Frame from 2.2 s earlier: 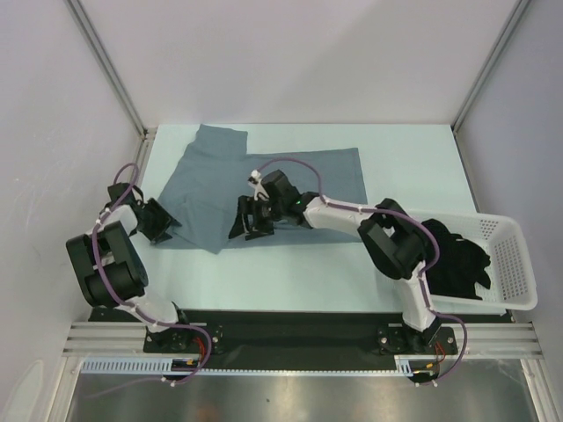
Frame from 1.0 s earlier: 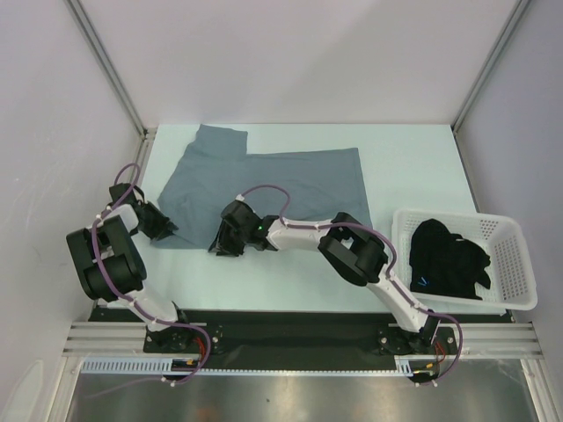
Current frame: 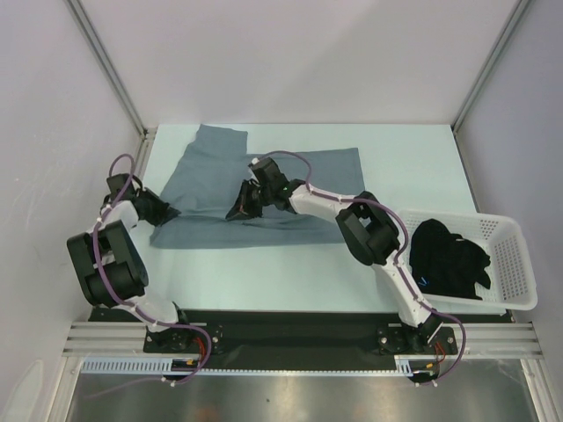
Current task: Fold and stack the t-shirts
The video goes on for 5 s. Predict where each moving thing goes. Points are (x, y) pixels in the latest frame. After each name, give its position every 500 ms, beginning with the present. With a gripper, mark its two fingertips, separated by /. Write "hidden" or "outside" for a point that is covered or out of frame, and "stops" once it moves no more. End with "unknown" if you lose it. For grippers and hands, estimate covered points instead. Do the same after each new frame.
robot's left gripper: (179, 212)/(179, 212) (186, 191)/(186, 191) (196, 176)/(196, 176) (202, 171)/(202, 171) (201, 169)/(209, 157) (194, 211)/(202, 203) (177, 231)/(183, 223) (168, 241)/(174, 233) (147, 246)/(159, 231) (152, 258)/(161, 241) (151, 244)/(151, 244)
robot's right gripper: (228, 220)/(228, 220) (232, 202)/(232, 202) (238, 195)/(238, 195) (243, 189)/(244, 190) (252, 173)/(261, 179) (302, 192)/(315, 195) (348, 220)/(356, 220) (363, 233)/(367, 233) (365, 239)/(372, 238) (356, 231)/(370, 231) (361, 234)/(367, 234)

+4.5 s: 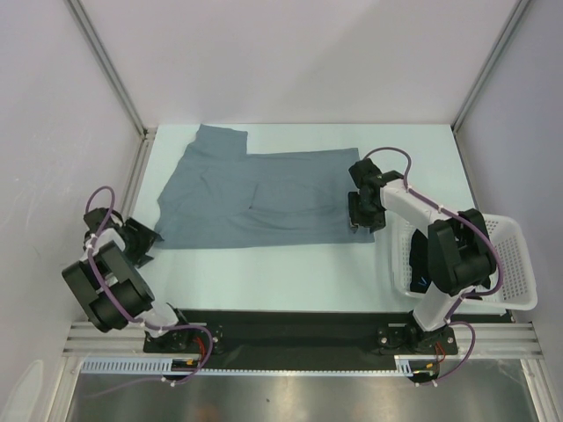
robot's left gripper: (152, 257)/(161, 240) (151, 244)/(151, 244) (149, 245)/(149, 245) (143, 250)/(145, 248) (143, 253)/(150, 240) (219, 221)/(224, 218) (235, 220)/(238, 218) (240, 222)/(244, 219) (241, 220)/(244, 218) (240, 220)/(246, 215) (237, 214)/(247, 208)
robot's right gripper: (355, 231)/(370, 231) (362, 234)/(365, 234) (356, 240)/(356, 240) (357, 240)/(357, 240) (356, 208)/(375, 208) (355, 208)/(364, 208) (355, 206)/(360, 206) (358, 205)/(362, 205) (362, 205)/(362, 205) (363, 206)/(366, 206) (360, 195)/(378, 195)

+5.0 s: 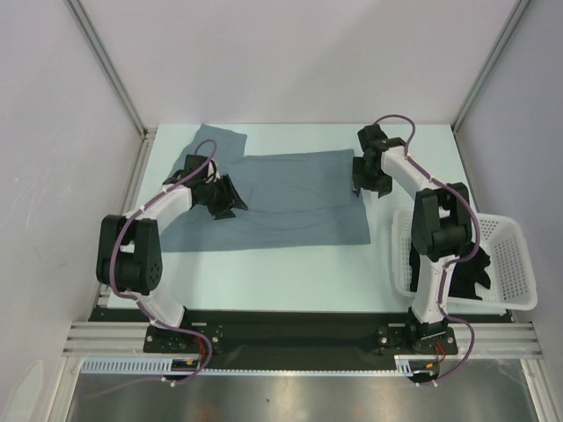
grey-blue t-shirt: (254, 197) (254, 197) (254, 197) (254, 197) (254, 197) (254, 197) (254, 197) (254, 197) (255, 202) (257, 207) (257, 208)
robot's left gripper: (236, 214)/(246, 208) (164, 233)/(177, 220) (161, 259)/(170, 244) (158, 260)/(166, 244) (154, 261)/(160, 247) (150, 261)/(157, 245) (151, 254)/(153, 248) (152, 251)/(152, 251) (150, 255)/(150, 255) (144, 270)/(148, 261) (143, 252)/(151, 237)
robot's right gripper: (359, 195)/(378, 196) (349, 218)/(377, 220) (357, 229)/(379, 239) (349, 234)/(371, 242) (349, 241)/(371, 248) (352, 237)/(374, 244) (360, 239)/(374, 244) (365, 241)/(369, 242) (367, 245)/(367, 245) (367, 258)/(376, 260) (353, 206)/(378, 210)

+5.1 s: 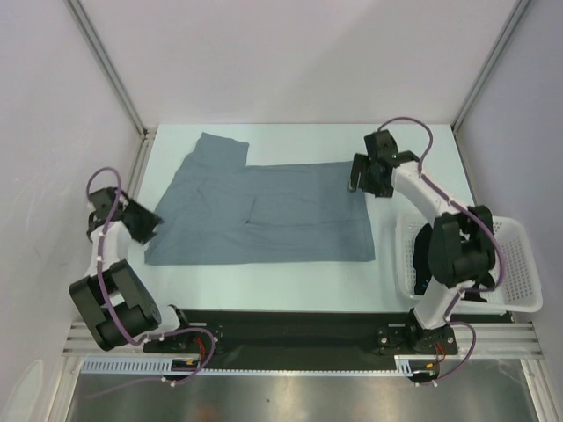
robot's left gripper: (156, 232)/(163, 221) (174, 161)/(180, 156) (174, 168)/(181, 163) (179, 172)/(185, 167) (180, 172)/(186, 166) (179, 167)/(186, 160) (185, 160)/(191, 152) (188, 161)/(192, 154) (190, 160)/(192, 157) (192, 158)/(192, 158) (187, 150)/(187, 150)
robot's right gripper: (352, 191)/(375, 195) (344, 151)/(358, 155) (349, 155)/(362, 159) (352, 161)/(364, 164) (353, 162)/(363, 164) (351, 160)/(360, 163) (349, 159)/(358, 162) (351, 159)/(359, 162) (355, 162)/(358, 163) stops

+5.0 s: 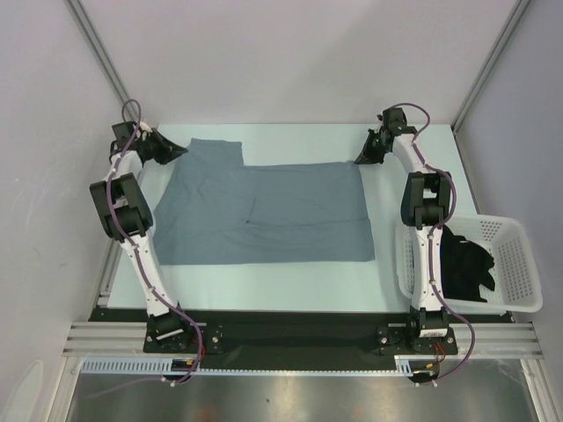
grey-blue t-shirt: (256, 208) (257, 208) (258, 210) (259, 214) (259, 221) (258, 224) stops
robot's left gripper: (187, 150)/(187, 150) (186, 154)/(186, 154) (184, 154)/(184, 154) (184, 170)/(184, 170) (176, 183)/(176, 183) (167, 195)/(167, 195) (164, 200)/(164, 200) (167, 215)/(167, 215) (151, 226)/(166, 211) (182, 189)/(197, 179) (221, 172)/(235, 167)
robot's right gripper: (357, 163)/(357, 163) (361, 155)/(361, 155) (362, 158)/(362, 158) (365, 172)/(365, 172) (370, 185)/(370, 185) (370, 193)/(370, 193) (370, 200)/(370, 200) (369, 203)/(369, 203) (365, 201)/(373, 203) (286, 185)/(291, 187) (277, 207)/(282, 209)

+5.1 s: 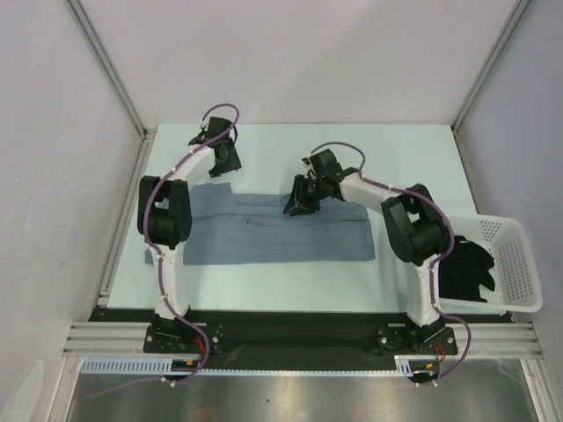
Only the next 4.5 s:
robot's left gripper: (222, 174)/(236, 169) (224, 181)/(234, 179) (229, 182)/(229, 182) (213, 182)/(213, 182) (213, 221)/(213, 221) (212, 243)/(215, 241) (168, 238)/(184, 226) (159, 246)/(167, 238) (162, 246)/(168, 239) (164, 242)/(168, 237)
robot's right gripper: (285, 212)/(290, 214) (301, 208)/(306, 210) (300, 209)/(304, 211) (290, 206)/(295, 208) (275, 206)/(279, 208) (270, 211)/(275, 213) (249, 226)/(259, 229) (223, 246)/(237, 252) (222, 243)/(233, 249) (219, 245)/(231, 251)

